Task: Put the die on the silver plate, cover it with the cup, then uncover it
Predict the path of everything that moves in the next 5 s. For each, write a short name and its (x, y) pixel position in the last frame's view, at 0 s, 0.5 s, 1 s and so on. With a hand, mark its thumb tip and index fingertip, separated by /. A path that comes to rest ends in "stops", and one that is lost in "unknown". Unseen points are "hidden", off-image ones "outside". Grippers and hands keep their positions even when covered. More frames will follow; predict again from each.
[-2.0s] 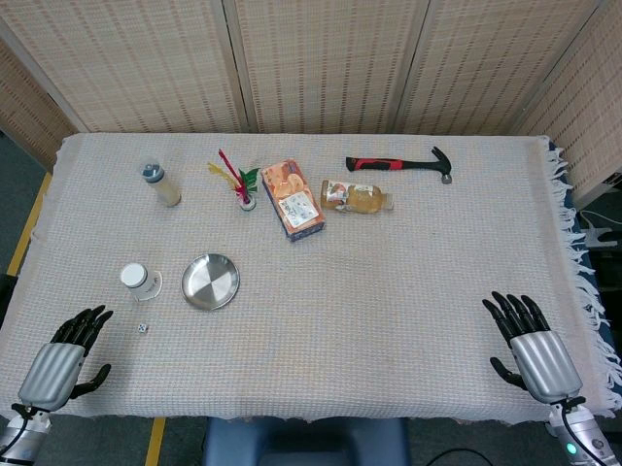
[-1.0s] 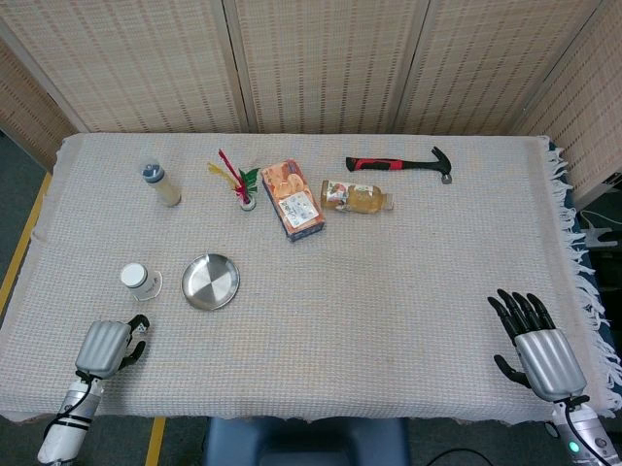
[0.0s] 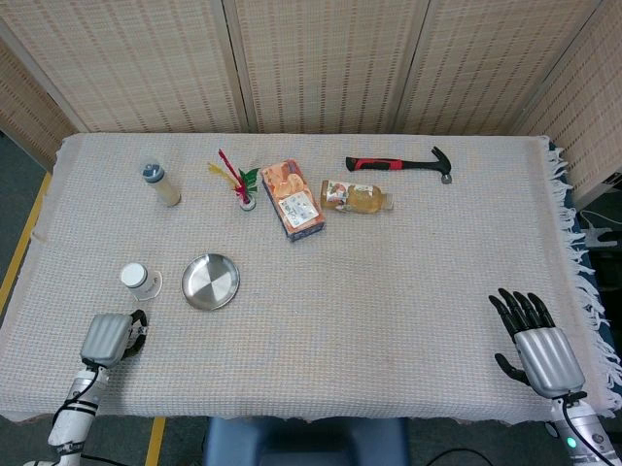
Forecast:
small white die: (142, 330) (170, 307) (195, 285) (210, 285) (205, 293) stops
white paper cup: (142, 282) (142, 282) (142, 282) (142, 282) (142, 282) (142, 281) (144, 280) (147, 277) (147, 275) (155, 268) (195, 271)
left robot hand: (144, 335)/(145, 324) (171, 312)/(172, 301) (196, 290)/(197, 278) (200, 281)/(206, 249) (165, 280)/(170, 237) (132, 290)/(135, 246) (135, 287)/(139, 257) (139, 284)/(144, 256) (139, 282)/(143, 254) (146, 277)/(147, 248) (185, 280)/(190, 251)

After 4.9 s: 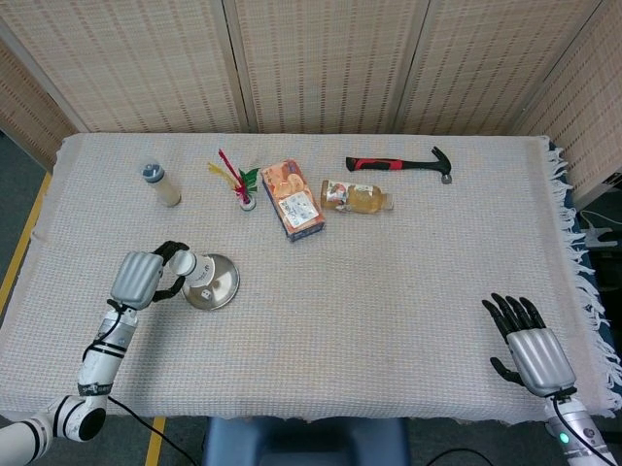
white paper cup: (193, 268) (202, 284) (201, 275) (205, 285) (197, 278) (206, 279) (208, 285) (198, 274) (204, 286) (178, 279) (150, 288)
left robot hand: (183, 277)/(188, 248) (192, 291)/(200, 263) (191, 283)/(198, 256) (196, 292)/(203, 264) (188, 284)/(194, 257) (196, 286)/(204, 259) (199, 292)/(209, 266) (189, 282)/(197, 256) (195, 293)/(203, 266) (168, 286)/(175, 259) (139, 296)/(143, 266)

